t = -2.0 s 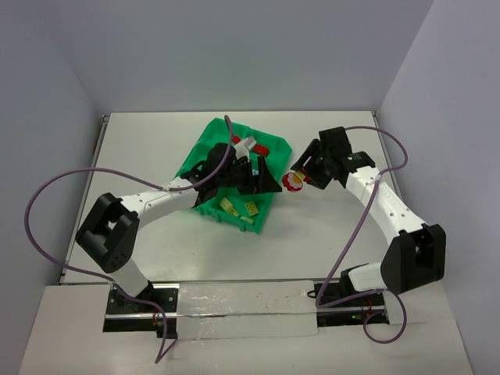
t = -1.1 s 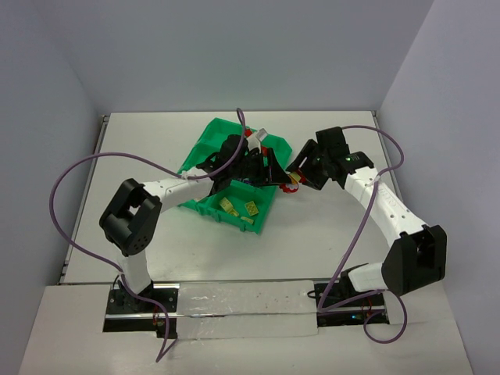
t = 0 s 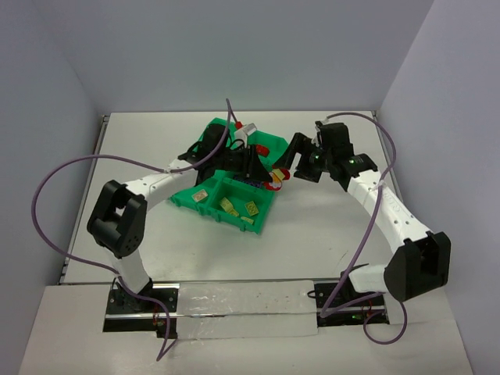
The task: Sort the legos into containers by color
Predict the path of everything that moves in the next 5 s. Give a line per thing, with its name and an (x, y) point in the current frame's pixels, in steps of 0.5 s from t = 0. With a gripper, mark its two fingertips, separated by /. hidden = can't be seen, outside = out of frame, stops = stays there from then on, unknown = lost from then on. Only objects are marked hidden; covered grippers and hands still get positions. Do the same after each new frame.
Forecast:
red round flower lego: (273, 181) (251, 188) (244, 202) (243, 203) (241, 203) (239, 200) (235, 190) (226, 168) (227, 162) stops
yellow lego brick: (279, 174) (259, 183) (252, 196) (250, 198) (249, 197) (247, 193) (242, 183) (232, 159) (233, 154) stops
red lego brick: (284, 173) (264, 180) (258, 192) (257, 194) (255, 193) (254, 189) (259, 172) (268, 140) (269, 144) (269, 153) (269, 155)
robot's left gripper: (267, 180)/(272, 180) (247, 185)/(250, 187) (241, 197)/(243, 200) (239, 198)/(241, 201) (238, 198)/(240, 201) (236, 195)/(238, 198) (232, 186)/(234, 188) (221, 166)/(225, 165) (222, 160)/(226, 158) stops
robot's right gripper: (275, 165)/(293, 174) (277, 168)/(294, 165) (265, 183)/(268, 173) (261, 192)/(264, 184) (254, 197)/(255, 194) (254, 192)/(255, 189) (257, 176)/(261, 174) (266, 141)/(274, 142) (265, 146)/(274, 148) (263, 148)/(275, 151) (257, 135)/(274, 138)

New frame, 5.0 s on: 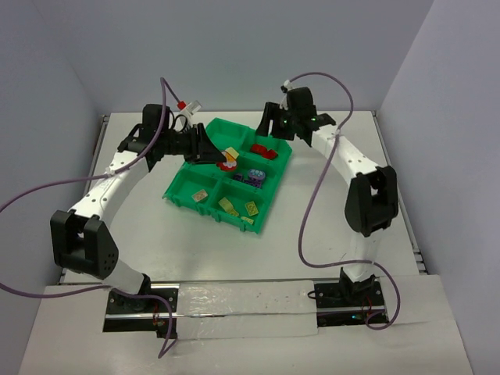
red round flower lego: (227, 162) (228, 165) (227, 163) (227, 164) (227, 163) (225, 169) (220, 173) (210, 157) (212, 140) (223, 129) (250, 126)
yellow lego brick: (232, 153) (234, 156) (232, 154) (232, 155) (231, 153) (243, 142) (245, 143) (254, 163) (249, 204) (238, 206) (239, 207)
robot's left gripper: (221, 160)/(226, 159) (222, 164)/(226, 162) (222, 161)/(225, 160) (222, 162)/(224, 161) (222, 161)/(224, 161) (220, 168)/(223, 167) (213, 172)/(218, 171) (204, 158)/(210, 156) (205, 141)/(212, 137) (216, 130)/(223, 127) (252, 127)/(258, 124)
robot's right gripper: (256, 133)/(272, 135) (246, 155)/(250, 154) (243, 155)/(243, 154) (236, 153)/(234, 154) (231, 155)/(230, 156) (244, 142)/(243, 146) (245, 143)/(244, 145) (253, 162)/(259, 161) (249, 207)/(256, 204) (238, 204)/(259, 198) (297, 164)/(324, 170)

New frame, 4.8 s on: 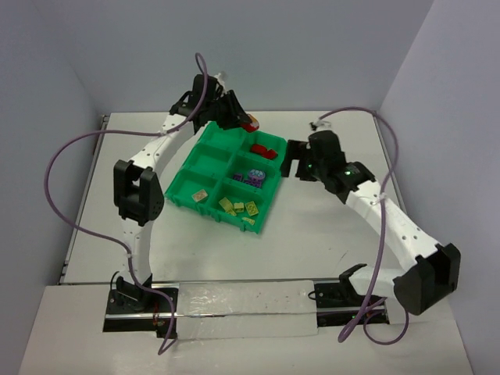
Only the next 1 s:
red round flower lego: (249, 123) (252, 134) (254, 145)
robot's left gripper: (244, 124)/(250, 121) (255, 132)/(264, 127) (249, 131)/(262, 125)
robot's right gripper: (281, 168)/(307, 171) (309, 170)/(336, 178) (314, 170)/(342, 179)

